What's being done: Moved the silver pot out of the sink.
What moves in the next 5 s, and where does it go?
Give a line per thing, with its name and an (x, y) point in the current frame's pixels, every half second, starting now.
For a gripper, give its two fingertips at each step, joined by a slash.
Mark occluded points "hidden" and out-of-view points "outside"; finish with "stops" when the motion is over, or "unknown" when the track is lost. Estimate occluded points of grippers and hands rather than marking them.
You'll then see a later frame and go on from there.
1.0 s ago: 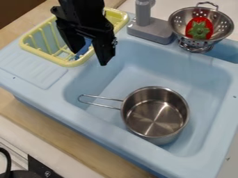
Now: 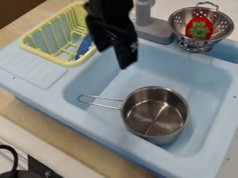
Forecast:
silver pot: (154, 115) (154, 115) (154, 115) (154, 115) (156, 115) (161, 114) (160, 107) (139, 92) (113, 79) (88, 67) (64, 55)
black robot gripper: (104, 49)/(127, 66) (123, 61)/(143, 80) (133, 77)/(151, 98) (136, 88)/(151, 105) (141, 95)/(148, 102) (144, 92)/(149, 98) (142, 84)/(147, 90) (121, 71)/(126, 77) (98, 60)/(103, 66) (79, 50)/(82, 56) (59, 41)/(62, 46)

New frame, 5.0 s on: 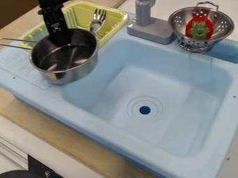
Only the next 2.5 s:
silver pot: (64, 55) (60, 58) (57, 61) stops
black robot gripper: (59, 41)/(62, 46) (54, 45)/(57, 50) (49, 49)/(51, 54) (45, 33)/(55, 45) (58, 29)/(76, 47) (75, 28)/(98, 46)

